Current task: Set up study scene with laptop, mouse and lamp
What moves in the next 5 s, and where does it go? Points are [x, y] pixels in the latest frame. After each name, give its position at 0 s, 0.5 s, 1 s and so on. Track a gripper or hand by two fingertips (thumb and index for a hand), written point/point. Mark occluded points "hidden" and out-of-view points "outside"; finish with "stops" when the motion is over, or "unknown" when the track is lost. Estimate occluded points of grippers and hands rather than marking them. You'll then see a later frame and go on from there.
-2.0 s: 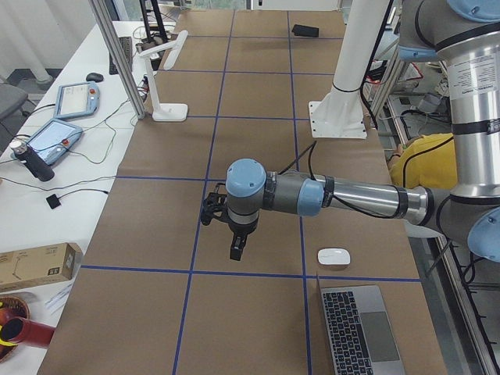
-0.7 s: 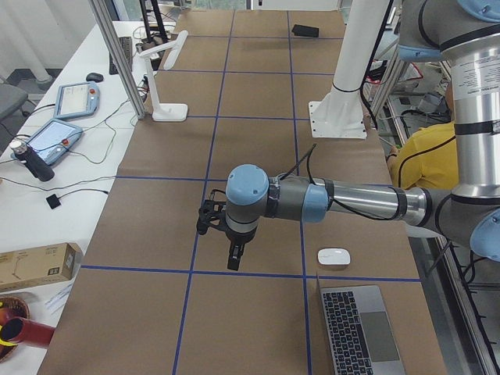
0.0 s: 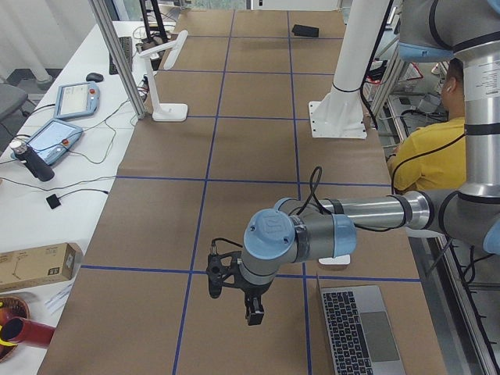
grey laptop: [358, 333] [358, 333] [358, 333] [358, 333] [358, 333] [358, 333] [332, 330] [302, 326] [265, 305] [228, 258] [215, 211]
robot's left gripper: [249, 316]/[246, 281] [291, 339]/[270, 306] [331, 332]/[299, 315] [339, 322]/[306, 314] [333, 328]/[302, 322] [325, 325]/[321, 324] [317, 316]/[315, 315] [286, 299]/[284, 299] [244, 263]/[242, 263] [200, 209]/[198, 208] [181, 151]/[179, 151]

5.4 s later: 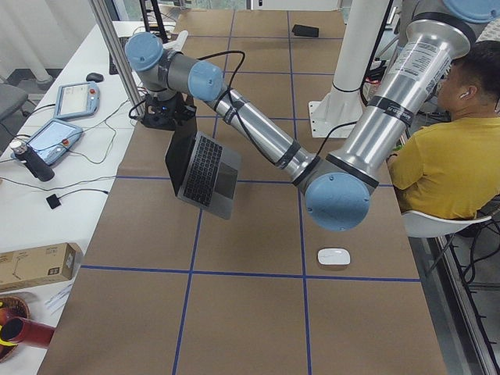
grey laptop: [203, 170] [215, 151] [226, 134] [224, 134] [223, 134] stops
robot's left gripper: [183, 123]/[181, 123] [198, 99]/[196, 99] [207, 91]/[206, 91] [204, 93]/[202, 93] [200, 102]/[199, 102] [199, 105]/[198, 105] [200, 106]/[199, 106] [203, 106]/[196, 105] [211, 98]/[191, 95] [214, 118]/[195, 107] [213, 170]/[203, 150]

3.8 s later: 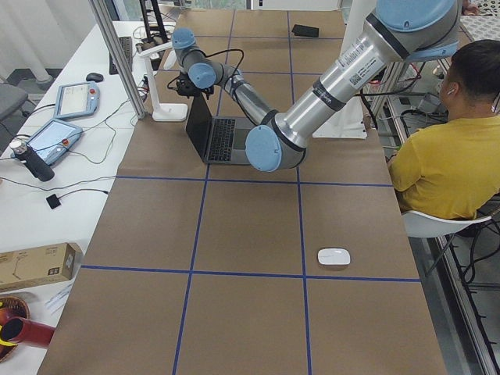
robot's left gripper: [207, 100]/[191, 99] [214, 106]/[194, 98] [214, 146]/[199, 130] [216, 202]/[212, 179] [231, 241]/[232, 215] [233, 245]/[234, 219] [233, 246]/[234, 219] [235, 248]/[236, 221] [238, 250]/[239, 223] [241, 253]/[241, 226] [242, 254]/[243, 227]
robot's right gripper: [262, 7]/outside [261, 6]/outside [261, 6]/outside [262, 6]/outside [267, 4]/outside [284, 7]/[285, 1] [293, 7]/[297, 4] [298, 6]/[305, 4] outside [278, 1]/outside [277, 10]/[290, 7]

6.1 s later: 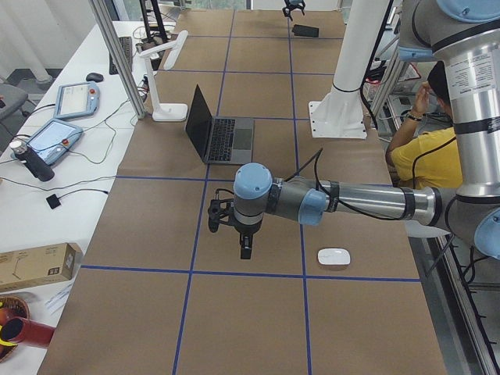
person's left hand: [430, 91]/[427, 83] [431, 91]/[428, 83] [431, 91]/[428, 82] [431, 91]/[429, 82] [432, 91]/[431, 82] [433, 93]/[432, 83] [430, 96]/[429, 88] [427, 99]/[426, 93] [427, 100]/[427, 94] [428, 100]/[429, 95] [426, 104]/[426, 99]
robot's right gripper: [294, 21]/[305, 16] [292, 24]/[303, 19] [293, 26]/[302, 21] [296, 27]/[303, 22] [297, 27]/[304, 22] [299, 27]/[306, 22] [301, 26]/[307, 21] [301, 26]/[308, 21] [302, 23]/[309, 19] [305, 21]/[311, 17] [301, 22]/[307, 19]

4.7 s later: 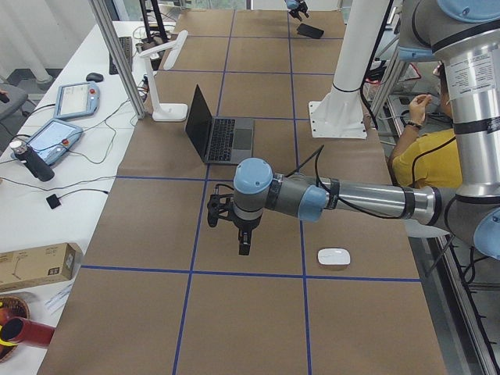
black mouse pad: [310, 30] [310, 30] [310, 30] [310, 30] [310, 30] [310, 31] [311, 31] [311, 31] [310, 31] [293, 30] [277, 30]
person's left hand: [429, 100]/[430, 95] [424, 108]/[422, 103] [419, 116]/[415, 110] [424, 108]/[421, 101] [432, 97]/[429, 88] [432, 101]/[429, 93] [431, 107]/[428, 100] [431, 111]/[428, 105] [431, 112]/[428, 106] stops
robot's right gripper: [303, 21]/[309, 18] [300, 23]/[306, 20] [303, 23]/[308, 20] [303, 23]/[309, 20] [302, 24]/[307, 21] [304, 24]/[308, 21] [305, 23]/[309, 21] [305, 24]/[308, 22] [306, 24]/[306, 23] [300, 23]/[300, 23] [287, 19]/[287, 19]

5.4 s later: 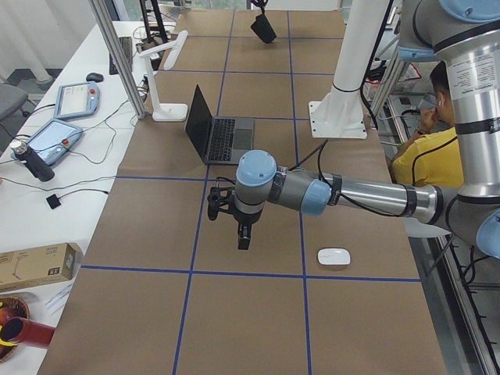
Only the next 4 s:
black mouse pad: [263, 29] [243, 36] [226, 44] [231, 60] [233, 72] [233, 83] [232, 90] [231, 97] [230, 101]
robot's left gripper: [241, 246]/[243, 219] [242, 248]/[243, 222] [242, 250]/[243, 223] [242, 251]/[243, 224] [243, 253]/[244, 226] [243, 253]/[244, 227] [244, 255]/[244, 228] stops
robot's right gripper: [266, 14]/[266, 14] [242, 15]/[242, 15] [230, 29]/[230, 29] [235, 44]/[235, 44] [240, 62]/[240, 62] [225, 74]/[225, 74] [220, 82]/[220, 82] [222, 94]/[222, 94] [222, 93]/[222, 93]

